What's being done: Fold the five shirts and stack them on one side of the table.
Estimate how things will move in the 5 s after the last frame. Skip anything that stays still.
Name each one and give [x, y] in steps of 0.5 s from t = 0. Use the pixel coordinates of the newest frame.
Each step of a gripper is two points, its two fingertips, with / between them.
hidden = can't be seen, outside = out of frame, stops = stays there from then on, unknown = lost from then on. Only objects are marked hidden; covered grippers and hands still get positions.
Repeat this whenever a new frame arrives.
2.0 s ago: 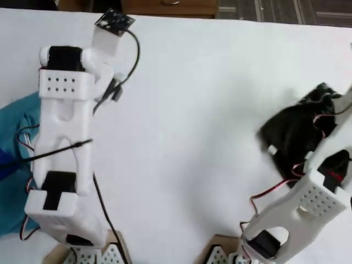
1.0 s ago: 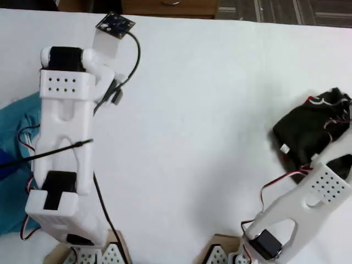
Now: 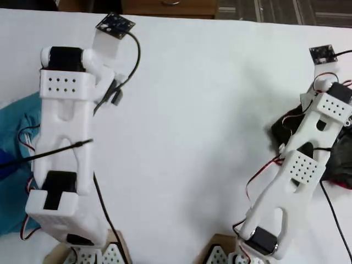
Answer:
dark green shirt: [321, 140] [325, 140] [328, 141] [331, 142] stops
left gripper: [93, 111]/[114, 103] [93, 111]/[114, 103] [93, 111]/[114, 103] [93, 111]/[114, 103] [93, 111]/[114, 103] [93, 111]/[114, 103] [93, 111]/[114, 103] [85, 107]/[108, 100] outside outside outside
right gripper: [311, 116]/[318, 114] [317, 117]/[325, 116] outside outside outside outside outside outside [327, 132]/[341, 132] [310, 149]/[326, 146] [281, 177]/[300, 171]

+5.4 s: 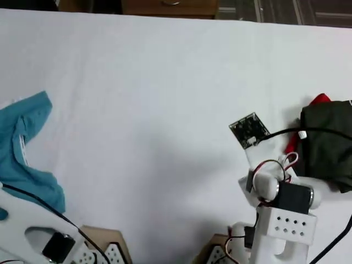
teal shirt: [18, 166] [13, 157] [18, 154] [7, 163] [7, 163] [7, 163] [13, 132] [34, 150] stops
royal blue printed shirt: hidden hidden [26, 120] hidden [1, 146] hidden hidden [8, 123] stops
left gripper: outside outside outside outside outside outside outside outside [0, 128]/[9, 127] [11, 129]/[33, 124] [0, 132]/[17, 132]

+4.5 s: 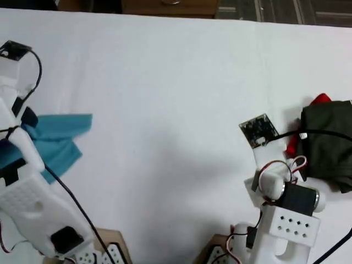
teal shirt: [34, 150] [34, 150] [34, 150] [34, 150] [34, 150] [31, 141] [27, 147] stops
royal blue printed shirt: [8, 123] [7, 123] [7, 123] [7, 123] [7, 123] [3, 121] [3, 101] [3, 101] [3, 101] [3, 98] [14, 103]
left gripper: [11, 129]/[33, 124] [0, 132]/[17, 132] [0, 130]/[5, 129] [0, 124]/[6, 122] [0, 123]/[2, 120] outside outside outside outside outside outside

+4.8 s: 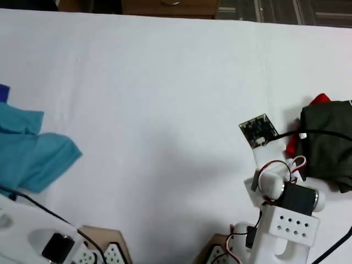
teal shirt: [26, 148] [25, 150] [23, 152] [22, 154] [23, 156] [20, 159] [11, 164] [2, 168] stops
royal blue printed shirt: [3, 96] [30, 114] [58, 131] [87, 147] [125, 152] [147, 155] stops
left gripper: outside outside outside [156, 91]/[164, 92] [133, 113]/[147, 113] [120, 127]/[137, 125] outside outside outside outside [88, 139]/[114, 130]
right gripper: [262, 201]/[284, 193] [269, 201]/[291, 195] [276, 201]/[298, 198] [282, 202]/[304, 201] [282, 203]/[304, 202] [281, 204]/[303, 203] [279, 203]/[301, 201] [276, 203]/[298, 199] [258, 193]/[284, 180] [236, 180]/[267, 156] [215, 168]/[251, 133]

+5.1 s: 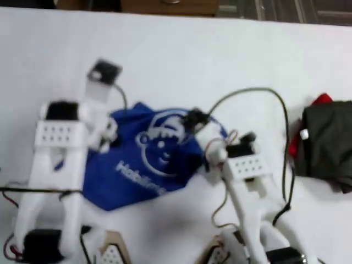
royal blue printed shirt: [147, 155] [147, 155] [153, 153] [159, 157] [164, 159] [171, 156] [174, 159] [177, 163] [180, 164] [175, 166] [174, 166]
left gripper: [88, 151]/[115, 143] [95, 169]/[115, 168] [96, 173]/[118, 172] [95, 170]/[117, 168] [95, 170]/[118, 171] [98, 177]/[118, 182] [97, 176]/[114, 179] [97, 175]/[110, 175] [100, 167]/[117, 166] [88, 171]/[107, 171] [81, 178]/[100, 175]
right gripper: [215, 172]/[250, 138] [217, 170]/[225, 164] [257, 144]/[263, 141] [252, 167]/[258, 165] [249, 170]/[262, 163] [240, 139]/[270, 118] [240, 139]/[266, 125] [239, 139]/[262, 131] [219, 130]/[240, 121] [174, 122]/[192, 114] [160, 122]/[168, 117]

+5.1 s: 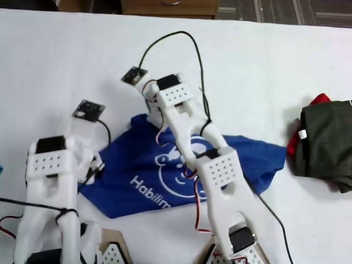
royal blue printed shirt: [174, 166] [181, 162] [187, 154] [189, 155] [189, 150] [193, 150] stops
left gripper: [80, 179]/[99, 176] [80, 179]/[99, 176] [80, 176]/[97, 174] [82, 173]/[100, 175] [77, 155]/[96, 156] [81, 166]/[99, 167] [75, 152]/[93, 152] [80, 157]/[96, 158] [87, 159]/[100, 160] [94, 161]/[104, 161] [100, 163]/[107, 162]
right gripper: [158, 122]/[165, 118] [179, 113]/[185, 110] [206, 90]/[212, 88] [208, 96]/[214, 94] [202, 82]/[209, 80] [225, 87]/[232, 85] [224, 80]/[230, 78] stops

